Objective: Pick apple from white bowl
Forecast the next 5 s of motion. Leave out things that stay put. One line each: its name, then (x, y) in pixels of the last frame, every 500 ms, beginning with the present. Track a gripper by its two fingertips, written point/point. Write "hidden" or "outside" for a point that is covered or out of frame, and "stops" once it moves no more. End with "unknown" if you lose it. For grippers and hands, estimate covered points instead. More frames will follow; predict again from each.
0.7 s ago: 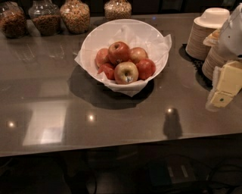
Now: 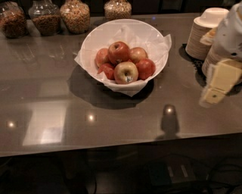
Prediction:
robot gripper: (205, 105)/(202, 41) (189, 100)/(190, 39) (174, 95)/(179, 38) (161, 87)/(169, 38) (149, 78)/(159, 37) (138, 72)/(150, 36) (132, 66)/(143, 33) (125, 61)/(136, 29) (119, 61)/(129, 30) (115, 62)/(124, 33) (113, 63)/(122, 36)

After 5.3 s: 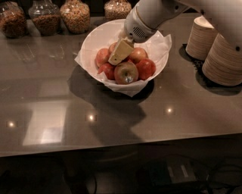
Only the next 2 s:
red apple: (119, 53) (119, 53) (119, 53) (120, 51) (120, 48)

